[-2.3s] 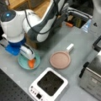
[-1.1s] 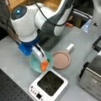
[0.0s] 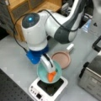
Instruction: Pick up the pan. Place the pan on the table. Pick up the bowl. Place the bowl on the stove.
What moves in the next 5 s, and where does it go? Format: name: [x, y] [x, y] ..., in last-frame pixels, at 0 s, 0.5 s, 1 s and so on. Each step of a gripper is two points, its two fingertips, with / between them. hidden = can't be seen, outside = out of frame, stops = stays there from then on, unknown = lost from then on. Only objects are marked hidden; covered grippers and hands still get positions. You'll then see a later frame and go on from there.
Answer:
teal bowl: [49, 72] [52, 76] [52, 78] [51, 78] [51, 78] [52, 78] stops
orange toy carrot: [52, 76] [54, 80] [54, 81] [53, 82] [53, 82] [54, 82] [54, 83] [55, 83] stops
gripper: [44, 62]/[44, 63] [46, 67]/[46, 67] [45, 68]/[46, 69] [45, 69]/[45, 70] [45, 69]/[45, 70] [45, 70]/[45, 70] [44, 69]/[49, 74] [42, 67]/[51, 76] [42, 64]/[51, 74] [45, 59]/[54, 68] [46, 59]/[56, 67]

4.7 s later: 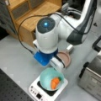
gripper: [46, 58]/[55, 68] [47, 58]/[58, 66] [54, 54]/[65, 61] [59, 51]/[70, 57] [60, 47]/[71, 52] [61, 47]/[71, 53] [63, 48]/[73, 54] [63, 48]/[73, 54] [64, 48]/[74, 54] [65, 47]/[75, 53] [66, 47]/[76, 53]

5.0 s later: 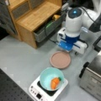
pink pan with white handle: [61, 59] [61, 59] [62, 59] [63, 59] [63, 58] [63, 56] [64, 53] [64, 48] [63, 43] [61, 41] [59, 38]
gripper: [66, 47]/[76, 53] [67, 48]/[74, 52] [69, 49]/[72, 51] [69, 50]/[72, 51] [69, 49]/[72, 50] [70, 46]/[73, 47] [71, 43]/[73, 44] [71, 38]/[74, 39] [71, 34]/[74, 35] [70, 31]/[73, 32] [68, 29]/[71, 30]

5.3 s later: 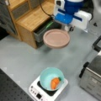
pink pan with white handle: [58, 37] [54, 37] [46, 40] [37, 43] [29, 49] [26, 56] [29, 63] [30, 65] [29, 66] [27, 68] [25, 71]
gripper: [67, 28]/[70, 30] [64, 28]/[67, 29] [57, 30]/[60, 31] [48, 33]/[51, 34] [41, 38]/[43, 39] [37, 44]/[40, 45] [37, 50]/[40, 52] [36, 51]/[39, 53] [36, 51]/[38, 52] [35, 55]/[37, 57] [34, 58]/[36, 59]

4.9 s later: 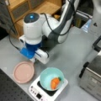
gripper: [34, 58]/[36, 59] [34, 59]/[36, 61] [34, 59]/[36, 61] [33, 59]/[35, 60] [32, 57]/[37, 61] [31, 56]/[40, 62] [31, 55]/[40, 62] [31, 54]/[40, 60] [30, 49]/[40, 56] [32, 46]/[42, 52] [34, 42]/[45, 48]

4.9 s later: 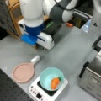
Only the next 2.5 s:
gripper: [33, 43]/[44, 49] [37, 40]/[48, 46] [45, 37]/[56, 44] [53, 33]/[64, 39] [62, 27]/[73, 33] [63, 26]/[75, 32]

